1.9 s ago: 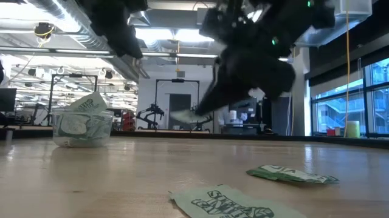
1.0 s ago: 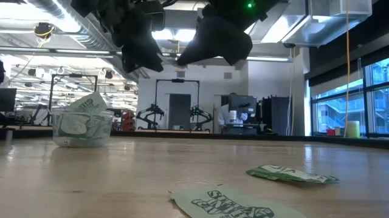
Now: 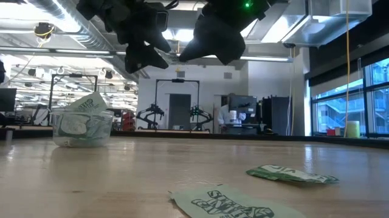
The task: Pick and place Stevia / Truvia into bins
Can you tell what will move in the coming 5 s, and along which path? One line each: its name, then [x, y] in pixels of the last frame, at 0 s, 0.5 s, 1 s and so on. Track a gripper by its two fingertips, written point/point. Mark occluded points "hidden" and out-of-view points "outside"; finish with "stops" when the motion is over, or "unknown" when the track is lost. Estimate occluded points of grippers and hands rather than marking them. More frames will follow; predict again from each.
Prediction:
pale green Stevia packet: [174, 58] [148, 66] [123, 73] [97, 81] [84, 102] [80, 102] [76, 110] stops
green and white Truvia packet: [292, 174] [292, 174] [292, 174] [292, 174] [292, 174] [292, 174] [292, 174] [292, 174] [296, 176] [300, 178] [285, 172]
robot's left gripper: [166, 66]/[168, 51] [168, 60]/[168, 54] [156, 67]/[156, 67] [97, 80]/[97, 80] [85, 100]/[85, 100] [80, 100]/[80, 100] [86, 96]/[80, 94] [135, 55]/[131, 50] [136, 59]/[132, 55] [138, 66]/[134, 62] [137, 68]/[133, 64]
robot's right gripper: [181, 60]/[181, 60] [176, 56]/[176, 56] [175, 56]/[177, 52] [204, 70]/[208, 63] [207, 72]/[211, 66] [207, 72]/[211, 66] [207, 82]/[208, 77] [250, 81]/[237, 92] [268, 155]/[256, 154] [282, 178]/[269, 174] [275, 179]/[274, 178]

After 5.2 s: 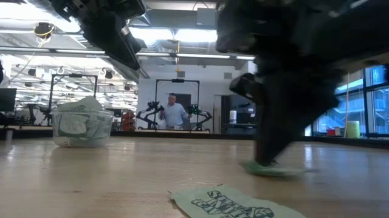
green and white Truvia packet: [276, 170] [207, 48] [189, 31] [183, 28] [175, 34] [120, 63] [99, 83] [88, 101] [84, 108] stops
robot's left gripper: [137, 68]/[133, 64] [162, 48]/[160, 41] [176, 36]/[176, 25] [177, 33]/[177, 24] [176, 30]/[176, 29] [121, 57]/[121, 57] [91, 90]/[90, 90] [85, 107]/[83, 106] [97, 89]/[91, 86] [112, 82]/[107, 78] [114, 81]/[109, 77]
robot's right gripper: [264, 165]/[263, 165] [210, 45]/[210, 45] [193, 27]/[193, 27] [187, 21]/[187, 21] [181, 23]/[181, 22] [205, 39]/[208, 33] [210, 49]/[214, 44] [210, 49]/[214, 44] [203, 59]/[203, 58] [218, 38]/[199, 57] [227, 137]/[205, 137]

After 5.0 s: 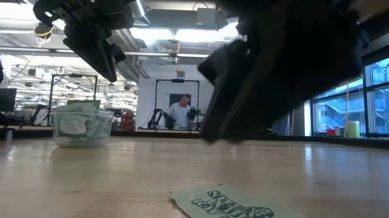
pale green Stevia packet: [234, 206] [231, 205] [248, 189] [196, 38] [185, 36] [174, 21] [171, 21] [126, 57] [92, 79] [81, 100] [79, 105]
robot's left gripper: [114, 81]/[109, 77] [115, 80]/[110, 76] [119, 77]/[115, 73] [157, 42]/[156, 34] [170, 29]/[169, 16] [172, 29]/[172, 19] [173, 24]/[173, 23] [129, 61]/[129, 61] [92, 85]/[92, 85] [80, 105]/[79, 105] [79, 110]/[77, 109]
robot's right gripper: [227, 137]/[205, 137] outside/[209, 210] [220, 178]/[220, 178] [198, 31]/[198, 31] [189, 29]/[189, 29] [180, 12]/[180, 12] [173, 6]/[174, 6] [195, 21]/[201, 15] [209, 53]/[214, 48] stops

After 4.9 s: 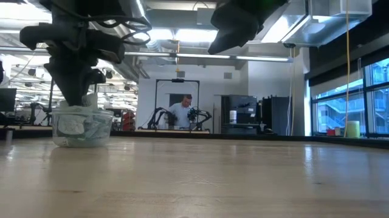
robot's left gripper: [79, 111]/[77, 110] [97, 86]/[92, 83] [126, 38]/[123, 36] [112, 36]/[111, 33] [106, 40]/[104, 37] [109, 58]/[108, 56] [110, 61]/[109, 59] stops
robot's right gripper: [210, 54]/[215, 50] [220, 64]/[224, 58] [252, 65]/[251, 66] [274, 57]/[270, 63] [296, 55]/[290, 63] [303, 49]/[296, 57] [297, 65]/[293, 71] [294, 78]/[293, 82] stops

